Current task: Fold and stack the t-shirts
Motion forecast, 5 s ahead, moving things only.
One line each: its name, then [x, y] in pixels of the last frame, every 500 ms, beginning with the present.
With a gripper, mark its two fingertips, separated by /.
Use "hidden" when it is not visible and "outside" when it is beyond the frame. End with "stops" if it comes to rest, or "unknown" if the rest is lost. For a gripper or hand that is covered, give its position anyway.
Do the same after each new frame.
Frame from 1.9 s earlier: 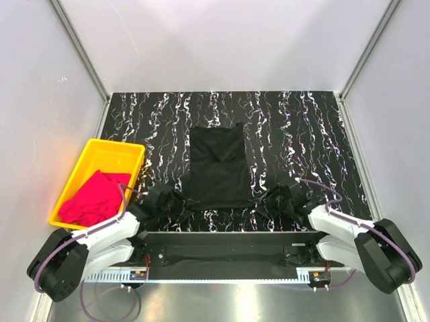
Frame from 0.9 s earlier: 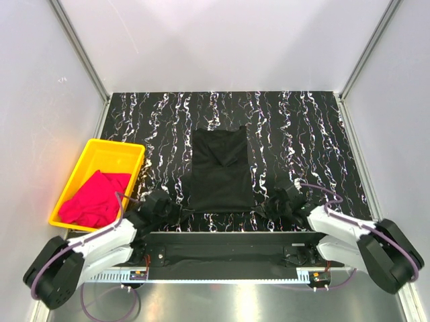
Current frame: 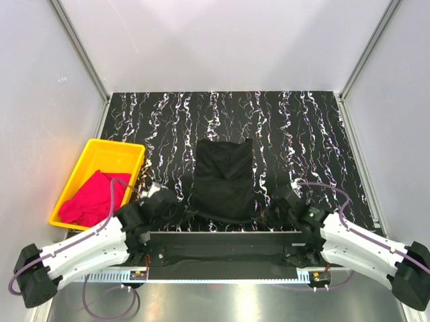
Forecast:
black t-shirt: [224, 182] [222, 165] [223, 156] [223, 150] [224, 143] [224, 137] stops
robot's left gripper: [195, 211]/[195, 211] [192, 164]/[192, 164] [196, 135]/[196, 135] [195, 124]/[195, 124] [206, 124]/[206, 124] [190, 112]/[198, 105] [192, 136]/[202, 132] [200, 133]/[208, 131] [189, 129]/[199, 126] [193, 135]/[200, 132] [196, 137]/[196, 137]
robot's right gripper: [254, 218]/[254, 218] [251, 169]/[251, 169] [251, 143]/[251, 143] [252, 137]/[252, 137] [257, 131]/[257, 131] [268, 110]/[274, 120] [255, 120]/[262, 128] [253, 120]/[256, 124] [251, 120]/[256, 124] [252, 123]/[255, 125] [254, 118]/[254, 118]

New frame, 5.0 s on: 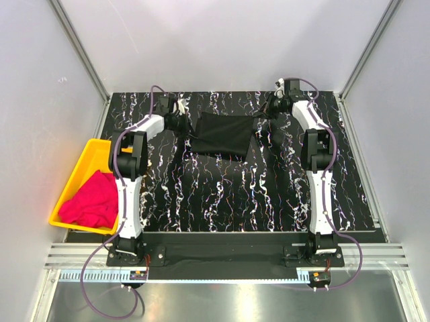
robot's left gripper: [196, 137]/[196, 137] [190, 136]/[198, 133] [192, 114]/[199, 110] [201, 116]/[207, 113] [200, 115]/[200, 115] [196, 110]/[196, 110] [193, 114]/[193, 114] [185, 112]/[191, 108] [204, 121]/[207, 120] [218, 141]/[220, 140] [219, 145]/[220, 144]
robot's right gripper: [254, 117]/[254, 117] [252, 119]/[252, 119] [251, 118]/[253, 120] [250, 118]/[252, 120] [251, 119]/[251, 119] [249, 111]/[249, 111] [245, 113]/[245, 113] [249, 109]/[251, 113] [254, 106]/[255, 106] [230, 144]/[230, 144] [232, 146]/[232, 146]

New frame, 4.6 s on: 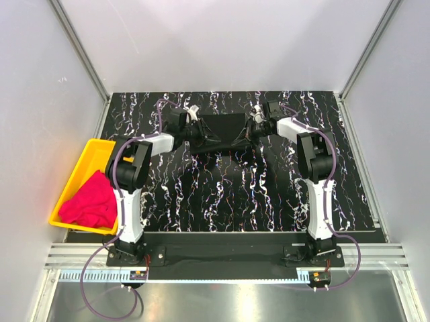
black t-shirt: [217, 134] [217, 134] [217, 134] [217, 135] [217, 140] [216, 146] [214, 147] [214, 147] [215, 147] [223, 148] [280, 159]
robot's left gripper: [218, 141]/[220, 140] [218, 147]/[220, 145] [210, 145]/[213, 143] [223, 130]/[225, 128] [227, 148]/[228, 147] [216, 165]/[219, 163] [209, 153]/[213, 152] [198, 175]/[201, 174] [190, 176]/[193, 174] [188, 179]/[192, 178] [190, 183]/[193, 182]
robot's right gripper: [233, 145]/[233, 145] [234, 149]/[234, 149] [243, 146]/[243, 146] [253, 130]/[256, 135] [256, 126]/[261, 134] [248, 132]/[254, 140] [240, 148]/[249, 155] [241, 146]/[248, 151] [242, 147]/[245, 149] [249, 152]/[249, 152] [307, 175]/[307, 175]

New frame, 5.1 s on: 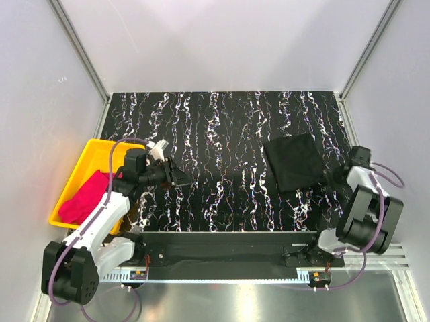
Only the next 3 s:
black t-shirt: [296, 162] [322, 176] [329, 183] [335, 188] [338, 191] stops
robot's left gripper: [191, 181]/[194, 180] [193, 182]/[196, 181] [193, 184]/[196, 182] [195, 183]/[197, 182] [195, 182]/[197, 181] [194, 183]/[197, 181] [191, 198]/[194, 196]
robot's right gripper: [320, 180]/[320, 180] [344, 199]/[344, 199] [355, 202]/[355, 202] [362, 206]/[362, 206] [364, 204]/[367, 210] [310, 152]/[329, 166] [263, 175]/[275, 188]

